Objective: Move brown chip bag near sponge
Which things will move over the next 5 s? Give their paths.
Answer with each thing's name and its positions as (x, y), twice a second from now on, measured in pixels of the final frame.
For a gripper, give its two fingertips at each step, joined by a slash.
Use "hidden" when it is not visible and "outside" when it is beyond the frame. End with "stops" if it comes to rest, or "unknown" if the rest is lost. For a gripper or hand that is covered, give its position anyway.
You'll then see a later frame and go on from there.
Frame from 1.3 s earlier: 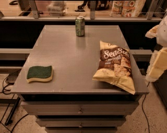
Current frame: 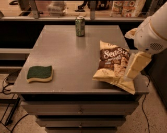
brown chip bag: (115, 66) (115, 66) (115, 66) (115, 66) (115, 66) (113, 65) (112, 65) (112, 65) (112, 65) (108, 64) (96, 64)
robot gripper: (127, 80)/(126, 36) (123, 80)/(126, 42) (120, 81)/(126, 47) (117, 84)/(122, 54) (115, 83)/(120, 60) (114, 80)/(117, 66) (114, 79)/(116, 68) (114, 79)/(116, 68) (114, 79)/(116, 68) (110, 77)/(113, 66) (100, 73)/(102, 62)

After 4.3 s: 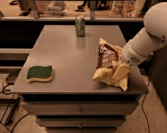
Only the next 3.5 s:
brown chip bag: (112, 65) (100, 64) (90, 64) (82, 66) (74, 67) (68, 67) (64, 66) (61, 65)
robot gripper: (114, 78)/(116, 68) (104, 74)/(105, 63) (95, 74)/(97, 63) (88, 75)/(89, 64) (80, 75)/(82, 64) (74, 75)/(75, 65) (69, 74)/(71, 64) (67, 73)/(68, 63)

